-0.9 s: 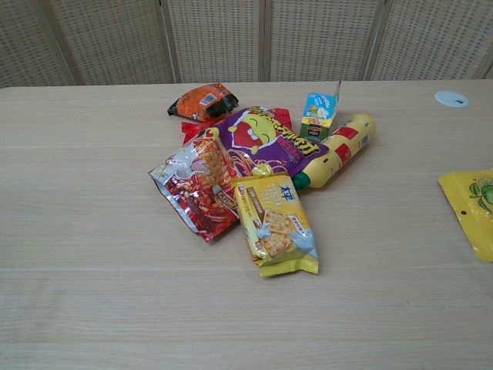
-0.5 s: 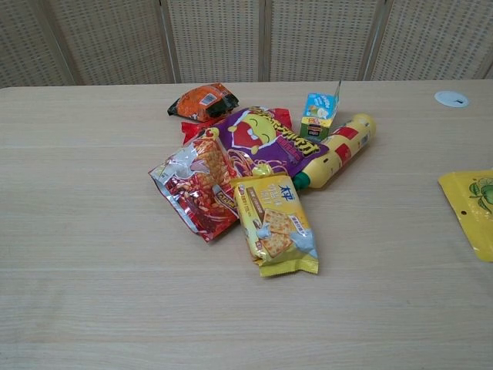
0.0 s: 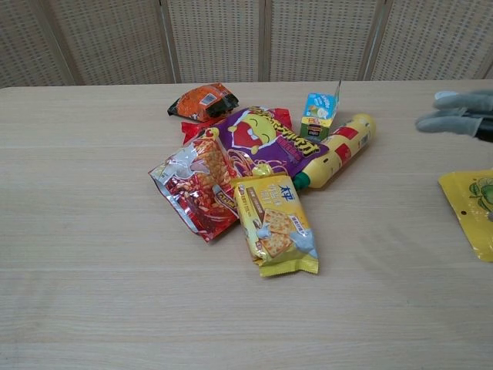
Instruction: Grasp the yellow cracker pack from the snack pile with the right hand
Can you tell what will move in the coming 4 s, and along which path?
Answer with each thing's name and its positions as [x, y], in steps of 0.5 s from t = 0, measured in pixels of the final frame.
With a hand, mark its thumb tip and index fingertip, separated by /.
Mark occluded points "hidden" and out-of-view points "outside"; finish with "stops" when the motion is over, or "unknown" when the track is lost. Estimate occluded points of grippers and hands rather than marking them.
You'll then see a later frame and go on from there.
yellow cracker pack: [275, 224] [275, 224] [275, 224] [275, 224] [275, 224] [282, 225] [292, 217] [295, 184] [288, 145]
silver five-fingered robot hand: [489, 217]/[418, 125] [397, 254]/[307, 207] [355, 255]/[258, 237] [339, 243]/[245, 237] [326, 245]/[235, 245] [328, 248]/[254, 254] [335, 243]/[272, 249] [336, 214]/[276, 217] [330, 176]/[267, 178]

